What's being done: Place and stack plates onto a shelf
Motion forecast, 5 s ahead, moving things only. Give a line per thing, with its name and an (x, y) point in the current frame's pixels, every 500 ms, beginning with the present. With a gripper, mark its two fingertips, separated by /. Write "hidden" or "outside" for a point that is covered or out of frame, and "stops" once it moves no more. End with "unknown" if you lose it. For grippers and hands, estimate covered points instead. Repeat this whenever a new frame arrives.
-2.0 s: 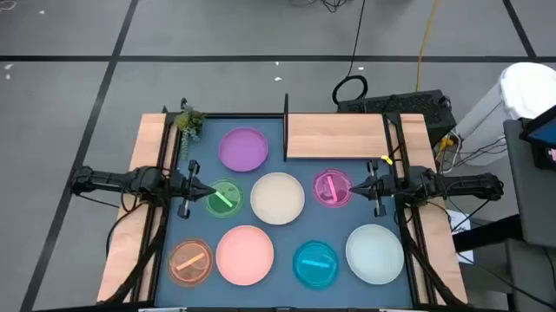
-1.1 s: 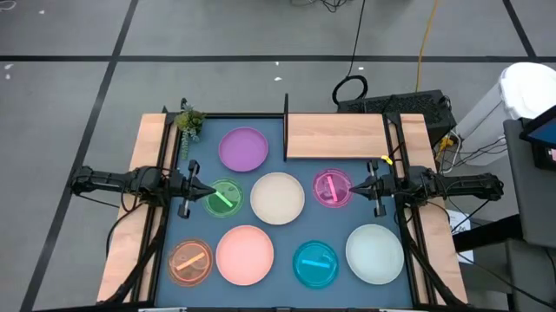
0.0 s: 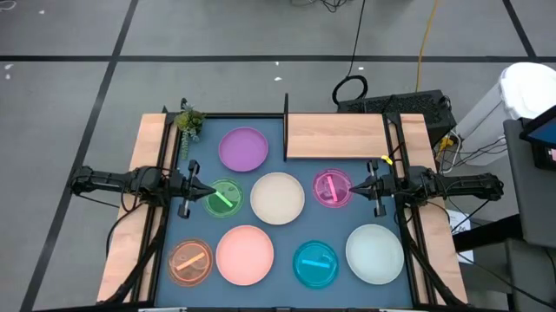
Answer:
robot's left gripper: (216, 193)/(216, 193) (216, 193)/(216, 193) (216, 193)/(216, 193) (216, 193)/(216, 193) (216, 193)/(216, 193) (216, 193)/(216, 193) (216, 193)/(216, 193) (216, 193)/(216, 193) (215, 192)/(215, 192) (213, 180)/(213, 180) (216, 170)/(216, 170)
robot's right gripper: (348, 191)/(348, 191) (348, 191)/(348, 191) (348, 191)/(348, 191) (348, 191)/(348, 191) (358, 185)/(358, 185) (355, 177)/(355, 177) (350, 174)/(350, 174) (339, 173)/(339, 173) (333, 186)/(333, 186) (335, 194)/(335, 194) (334, 197)/(334, 197)

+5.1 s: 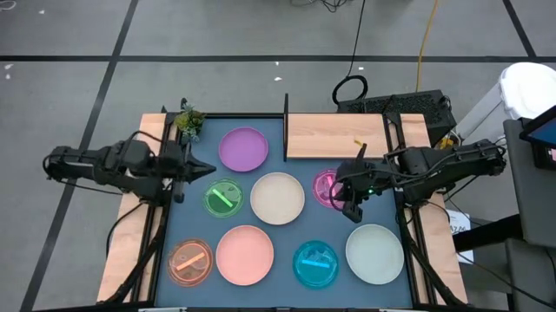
robot's left gripper: (219, 170)/(219, 170) (236, 185)/(236, 185) (244, 207)/(244, 207) (257, 217)/(257, 217) (262, 210)/(262, 210) (264, 210)/(264, 210) (266, 212)/(266, 212) (270, 209)/(270, 209) (270, 206)/(270, 206) (270, 200)/(270, 200) (269, 200)/(269, 200)
robot's right gripper: (334, 197)/(334, 197) (334, 198)/(334, 198) (342, 211)/(342, 211) (358, 225)/(358, 225) (359, 234)/(357, 228) (360, 231)/(358, 222) (362, 232)/(360, 225) (363, 230)/(361, 227) (362, 231)/(362, 231) (364, 230)/(364, 230) (368, 227)/(368, 227)

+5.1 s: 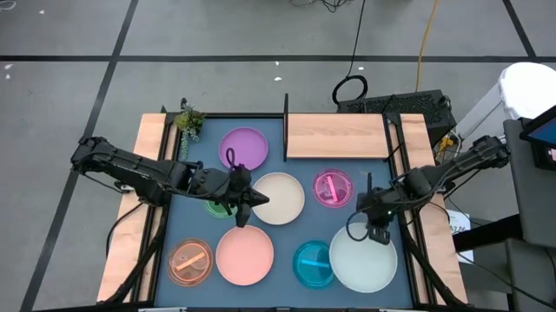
pale blue plate: (363, 257) (346, 241) (328, 224) (321, 185) (317, 152) (318, 138) (320, 128) (323, 118) (319, 117) (316, 122) (314, 125)
robot's left gripper: (269, 200)/(269, 200) (269, 200)/(269, 200) (269, 200)/(269, 200) (269, 200)/(269, 200) (269, 200)/(269, 200) (269, 200)/(269, 200) (269, 199)/(269, 199) (270, 193)/(270, 193) (271, 186)/(271, 186) stops
robot's right gripper: (367, 227)/(367, 227) (361, 222)/(361, 222) (350, 206)/(350, 206) (346, 177)/(346, 177) (340, 154)/(340, 154) (341, 143)/(341, 143) (333, 144)/(333, 144) (342, 133)/(342, 133) (335, 132)/(335, 132) (334, 135)/(335, 135) (332, 141)/(332, 141)

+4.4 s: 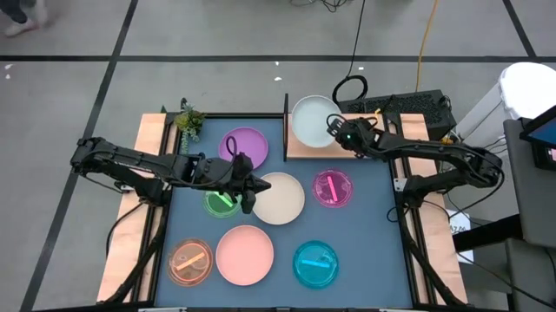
pale blue plate: (316, 121) (314, 125) (312, 128) (310, 131) stops
robot's left gripper: (271, 185)/(271, 186) (271, 186)/(271, 186) (271, 186)/(271, 186) (269, 186)/(269, 186) (269, 186)/(270, 186) (269, 186)/(269, 186) (266, 186)/(266, 186) (259, 188)/(259, 188) (245, 194)/(245, 194) (226, 215)/(228, 215) (215, 216)/(220, 215)
robot's right gripper: (335, 134)/(335, 134) (333, 140)/(333, 140) (329, 140)/(329, 141) (329, 141)/(329, 141) (328, 141)/(329, 142) (326, 140)/(330, 143) (334, 141)/(340, 144) (337, 149)/(343, 152) (336, 167)/(342, 168) (334, 184)/(339, 184) (334, 194)/(339, 193)

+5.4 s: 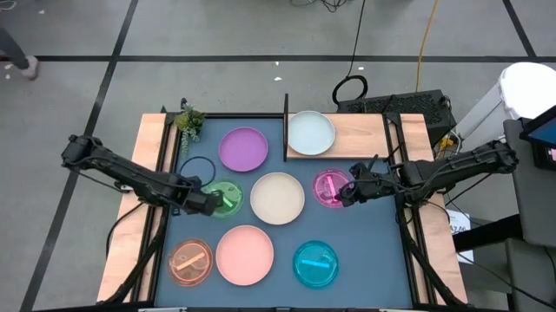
translucent green plate: (223, 198) (223, 198) (224, 198) (228, 197) (232, 197) (238, 195) (243, 191) (249, 187) (268, 182) (276, 174) (273, 165)
robot's left gripper: (204, 208)/(210, 206) (199, 201)/(208, 199) (204, 200)/(212, 197) (207, 198)/(208, 198) (215, 198)/(215, 198) (212, 190)/(212, 190) (214, 187)/(214, 187) (225, 185)/(225, 185) (250, 183)/(250, 183) (255, 173)/(255, 173) (249, 160)/(249, 160)
robot's right gripper: (334, 197)/(339, 196) (334, 196)/(339, 194) (334, 196)/(339, 194) (334, 193)/(339, 191) (334, 193)/(339, 191) (334, 193)/(339, 191) (334, 191)/(339, 190) (327, 187)/(331, 186) (322, 183)/(326, 184) (321, 177)/(323, 177) (323, 171)/(327, 170)

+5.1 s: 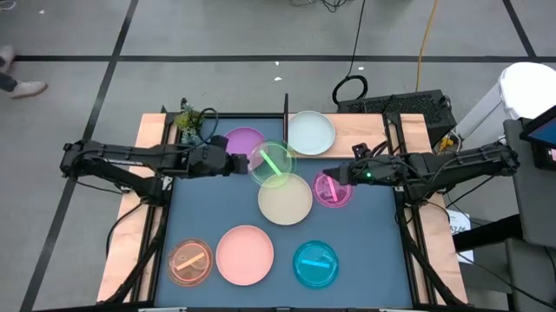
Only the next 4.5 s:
translucent green plate: (272, 164) (282, 173) (282, 169) (282, 164) (281, 162) (281, 162) (281, 162) (281, 163) (283, 164) (293, 163)
robot's left gripper: (249, 162)/(249, 162) (260, 171)/(260, 171) (259, 165)/(259, 165) (258, 162)/(258, 162) (258, 161)/(258, 161) (258, 161)/(258, 161) (257, 160)/(257, 160) (257, 160)/(257, 160) (259, 163)/(265, 165) (251, 156)/(259, 159)
robot's right gripper: (324, 171)/(327, 171) (323, 171)/(327, 168) (310, 175)/(314, 169) (308, 171)/(312, 165) (299, 161)/(302, 156) (300, 158)/(302, 156) (299, 158)/(304, 152) (298, 161)/(298, 161) (298, 159)/(298, 159) (310, 160)/(310, 160)

